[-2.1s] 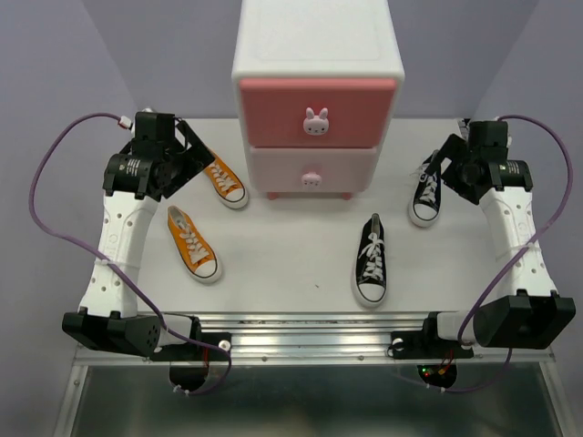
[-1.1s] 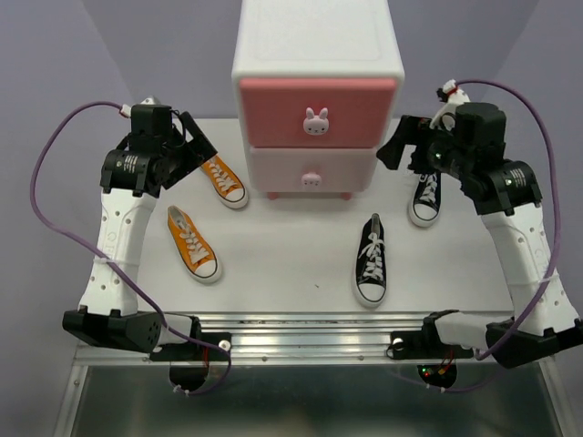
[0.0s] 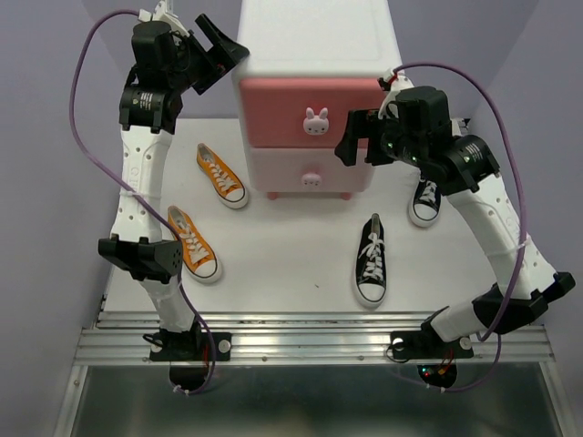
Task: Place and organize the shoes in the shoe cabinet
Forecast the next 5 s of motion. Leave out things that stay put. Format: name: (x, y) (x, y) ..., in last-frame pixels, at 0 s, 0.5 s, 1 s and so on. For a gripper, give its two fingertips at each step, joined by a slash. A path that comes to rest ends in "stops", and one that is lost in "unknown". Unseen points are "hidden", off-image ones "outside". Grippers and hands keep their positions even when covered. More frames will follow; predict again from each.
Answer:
dark pink drawer: (316, 112) (316, 112) (316, 112) (316, 112) (317, 113) (319, 123) (315, 142) (317, 155) (323, 162) (323, 167) (322, 168)
robot's left gripper: (223, 69)/(246, 50) (225, 68)/(249, 53) (239, 70)/(263, 57) (240, 71)/(264, 57) (239, 71)/(264, 57) stops
robot's right gripper: (335, 149)/(369, 145) (309, 147)/(345, 142) (299, 126)/(338, 127) (302, 119)/(335, 123) (304, 117)/(329, 121) (303, 145)/(327, 146) (293, 184)/(318, 184) (296, 220)/(321, 220) (306, 230)/(330, 229) (293, 248)/(331, 240) (283, 282)/(311, 259)

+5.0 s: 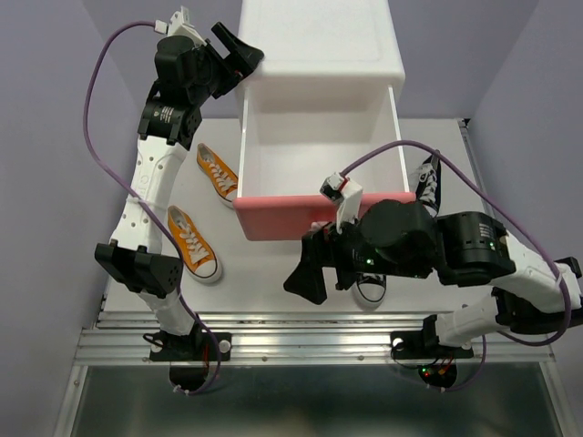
black sneaker: (371, 262) (371, 262) (371, 262) (371, 262) (371, 262) (371, 262) (371, 262) (377, 255) (412, 204) (468, 90) (469, 22)
robot's right gripper: (282, 282)/(311, 258) (274, 177)/(315, 160) (375, 46)/(413, 62) (438, 91)/(465, 115) (402, 203)/(428, 224) (377, 236)/(401, 252) (363, 238)/(388, 249) (378, 248)/(379, 248) (420, 188)/(421, 188) (487, 73)/(488, 75) outside

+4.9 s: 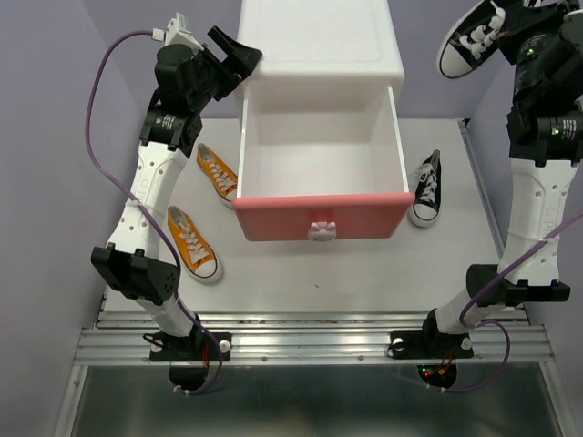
black sneaker: (483, 27) (433, 8) (343, 50) (296, 108) (287, 143) (286, 153) (282, 161) (280, 164) stops
robot's right gripper: (513, 3)/(514, 4) outside (362, 17)/(362, 18) (295, 100)/(296, 100) (292, 134)/(293, 135) (290, 143)/(292, 144) (284, 153)/(285, 153) (279, 159)/(281, 160) stops

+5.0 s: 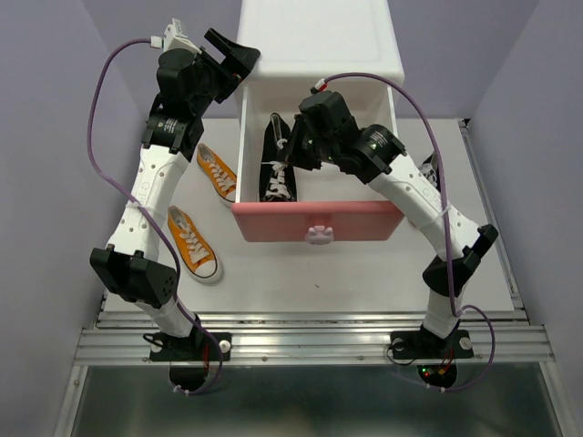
black sneaker: (426, 190) (426, 190) (426, 190) (426, 190) (426, 190) (426, 190) (426, 190) (426, 190) (427, 190) (437, 170) (447, 111)
robot's right gripper: (277, 157)/(278, 157) (260, 151)/(278, 156) (271, 117)/(304, 129) (334, 52)/(375, 63) (463, 40)/(497, 64) (458, 124)/(484, 144) (434, 158)/(460, 172) (419, 173)/(444, 183) (423, 178)/(440, 185) (433, 178)/(435, 179) (484, 79)/(486, 80)

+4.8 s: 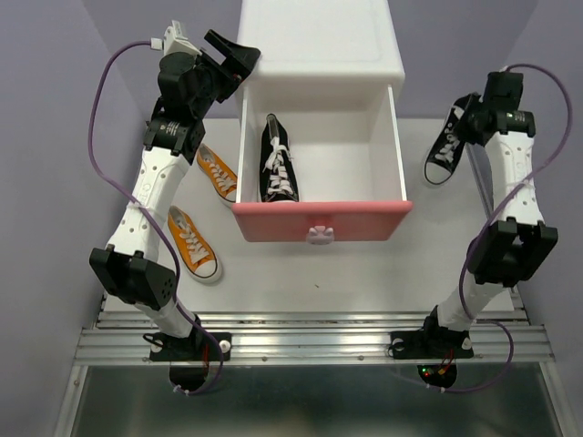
black sneaker: (450, 142) (443, 66) (421, 6) (341, 64) (315, 125) (311, 154) (315, 159) stops
robot's right gripper: (457, 131)/(459, 132) (507, 15)/(509, 17) outside (349, 42)/(350, 43) (306, 132)/(308, 132) (312, 154)/(314, 154) (317, 158)/(319, 157) (318, 157)/(321, 157) (316, 157)/(319, 157) (311, 155)/(314, 155) (310, 154)/(313, 155)

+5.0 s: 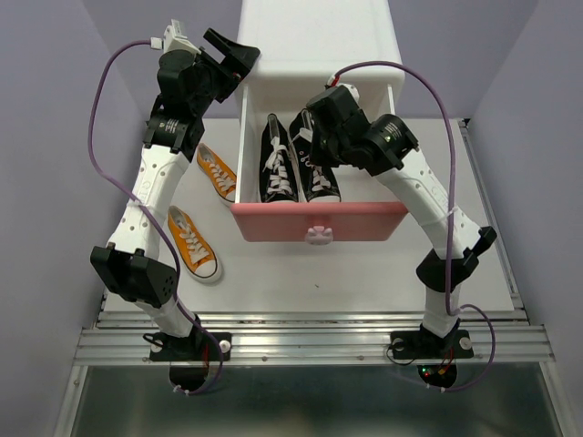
robot's right gripper: (310, 154)/(313, 155) (314, 153)/(317, 153) (309, 154)/(313, 154) (303, 150)/(315, 152) (287, 144)/(324, 148) (290, 142)/(327, 147) (297, 116)/(335, 122) (273, 119)/(302, 108) (234, 240)/(249, 208) (261, 327)/(288, 288) (270, 293)/(311, 274)

